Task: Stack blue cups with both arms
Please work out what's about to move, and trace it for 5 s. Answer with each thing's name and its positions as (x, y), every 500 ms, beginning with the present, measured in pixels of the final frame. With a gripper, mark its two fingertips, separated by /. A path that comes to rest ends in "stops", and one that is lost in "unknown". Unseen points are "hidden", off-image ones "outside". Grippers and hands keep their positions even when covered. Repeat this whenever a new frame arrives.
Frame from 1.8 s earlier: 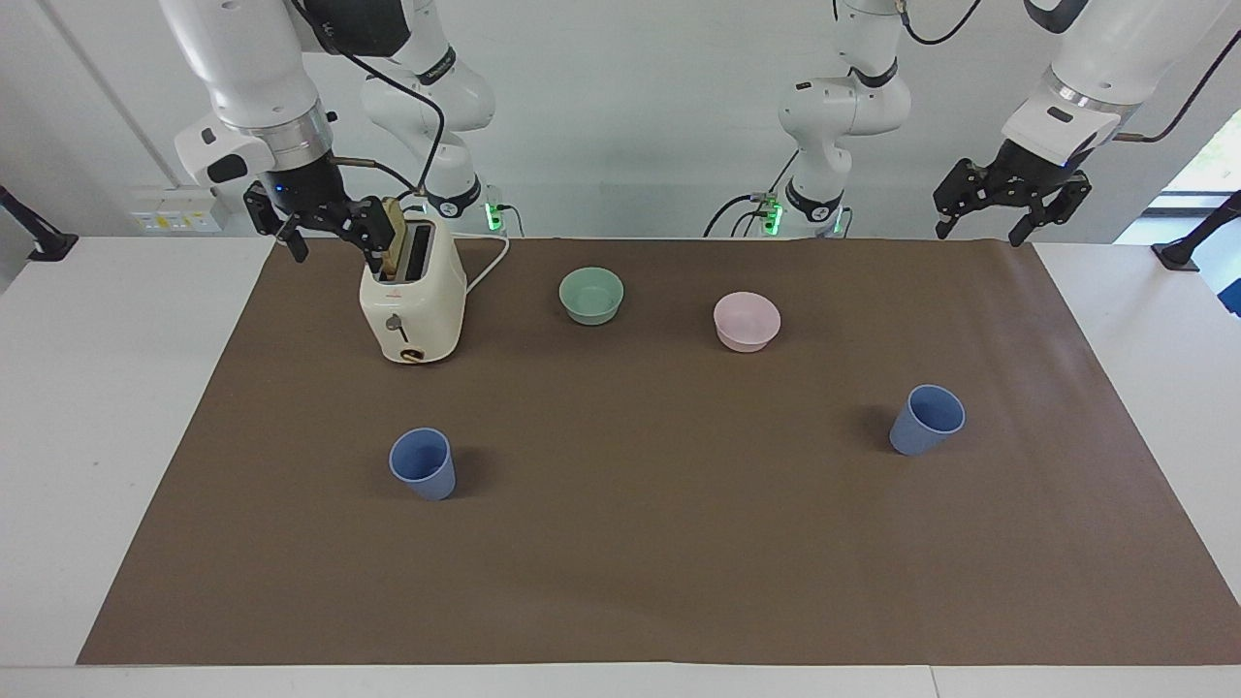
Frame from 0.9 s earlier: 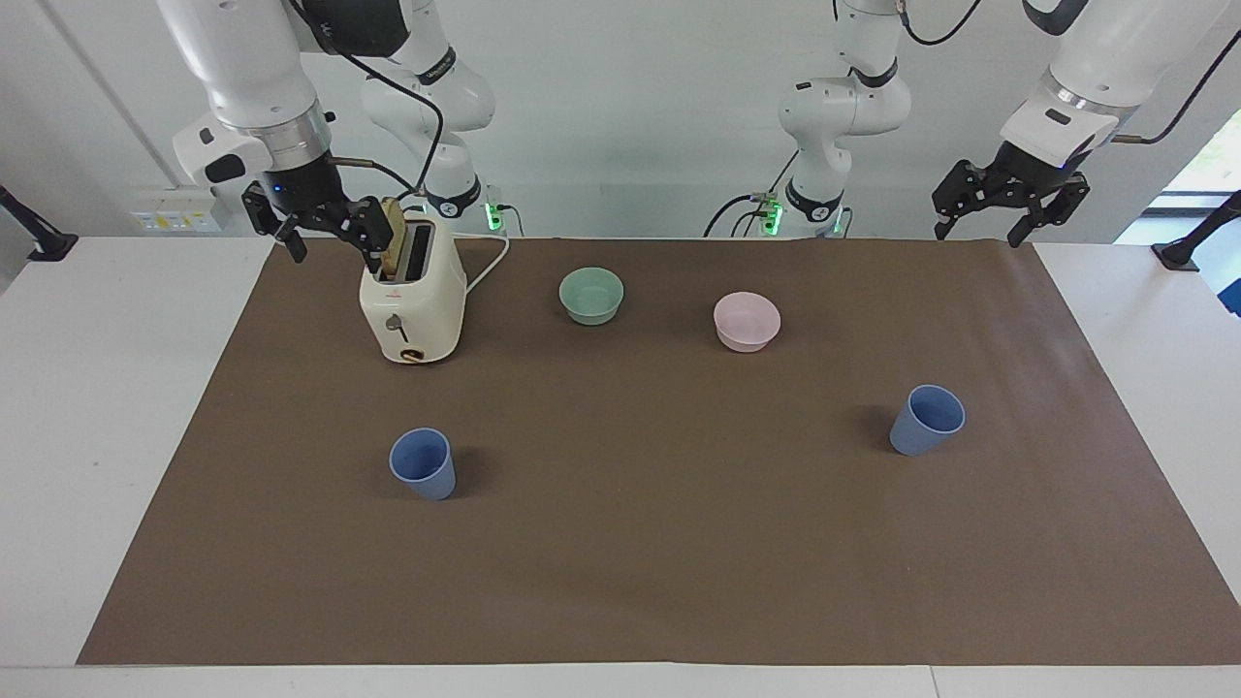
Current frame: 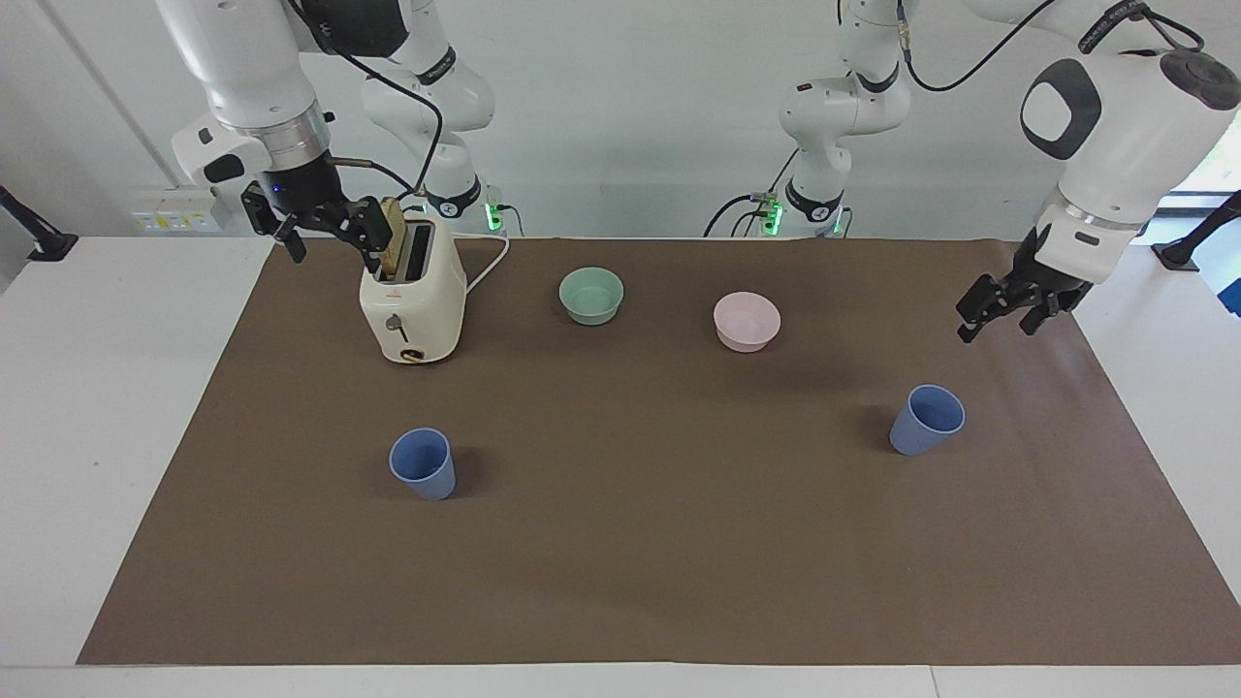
blue cup: (927, 421) (927, 421) (927, 421) (923, 418) (933, 412) (929, 374) (794, 360) (724, 372) (673, 385) (681, 396) (683, 397)
robot's left gripper: (968, 338)/(1026, 330) (958, 394)/(1008, 382) (931, 410)/(978, 398) (930, 413)/(954, 406) (951, 412)/(953, 412) (950, 367)/(952, 367) (807, 350)/(809, 349) (697, 362)/(699, 361) (692, 375)/(695, 375) (696, 390)/(699, 389) (688, 394)/(708, 389)
robot's right gripper: (303, 257)/(372, 267) (303, 257)/(372, 267) (303, 257)/(372, 267) (303, 257)/(372, 267) (303, 257)/(372, 267) (302, 257)/(371, 268) (299, 257)/(367, 268) (299, 257)/(367, 268) (298, 259)/(367, 269) (296, 273)/(366, 282) (297, 293)/(366, 302)

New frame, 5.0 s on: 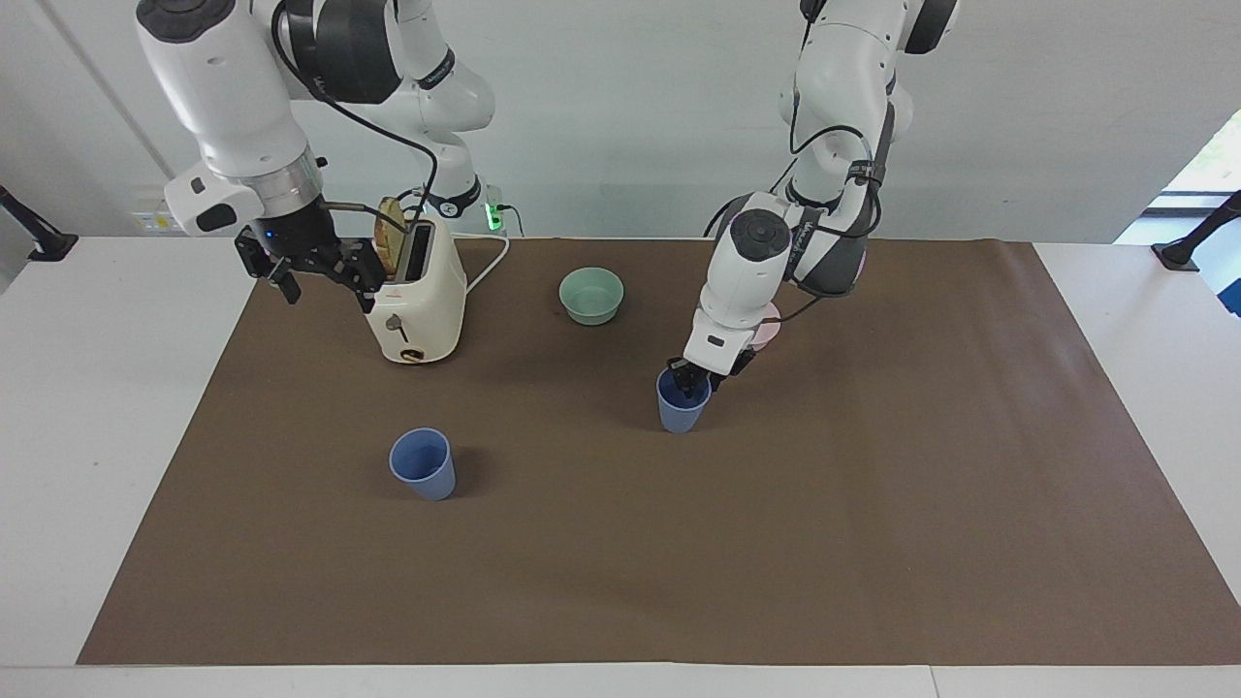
blue cup: (423, 463) (423, 463) (423, 463) (423, 463) (423, 463) (423, 461) (429, 443) (532, 356) (635, 324) (671, 331) (683, 353)
robot's left gripper: (687, 394)/(710, 388) (713, 387)/(764, 374) (823, 332)/(881, 326) (897, 303)/(960, 307) (956, 248)/(1025, 252) (966, 238)/(1035, 241) (967, 229)/(1036, 233) (956, 226)/(1023, 228) (943, 226)/(1010, 227) stops
robot's right gripper: (298, 299)/(367, 308) (319, 397)/(385, 404) (344, 463)/(405, 469) (361, 467)/(420, 471) (368, 462)/(418, 461) (390, 453)/(399, 453) (395, 432)/(399, 432) (502, 338)/(505, 338) (612, 305)/(615, 305) (643, 319)/(646, 319) (654, 340)/(657, 340)

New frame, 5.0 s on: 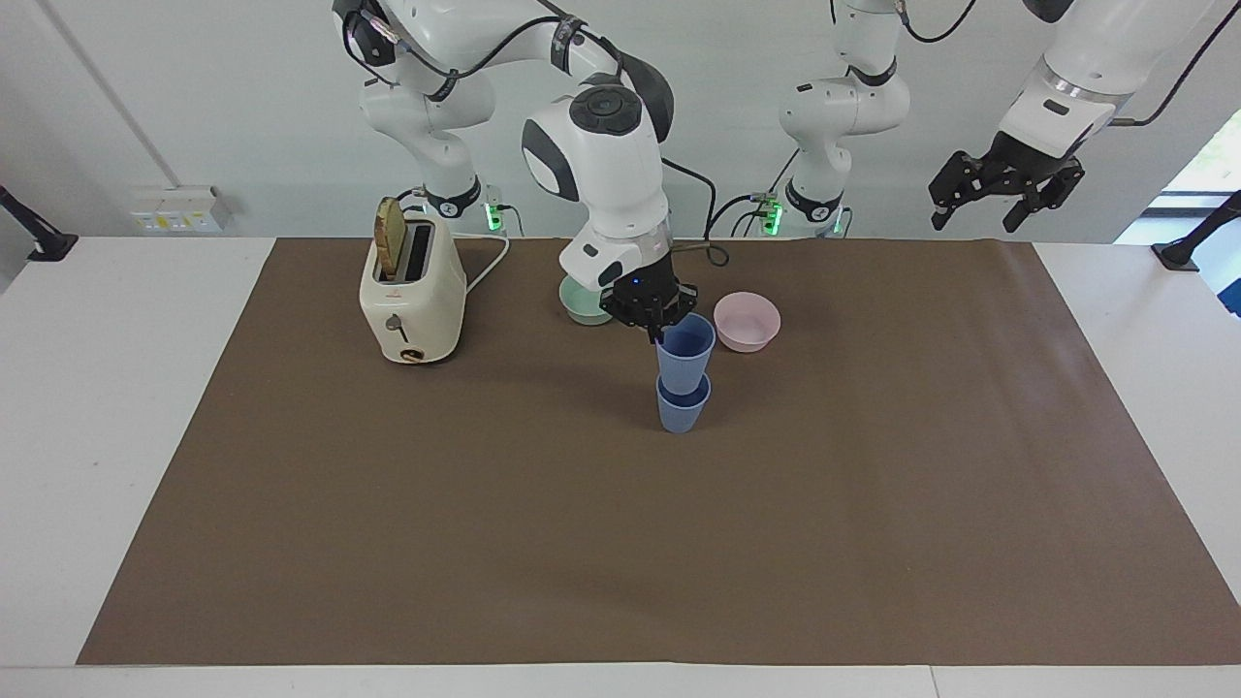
blue cup: (683, 353) (685, 356) (685, 367) (690, 375) (686, 383) stops
robot's right gripper: (654, 340)/(657, 340) (655, 350)/(658, 350) (660, 359)/(663, 359) (663, 362)/(668, 362) (634, 349)/(685, 348) (492, 298)/(558, 307) (399, 272)/(466, 284) (382, 272)/(451, 282) (340, 262)/(409, 275) (319, 246)/(391, 256) (314, 233)/(384, 240)

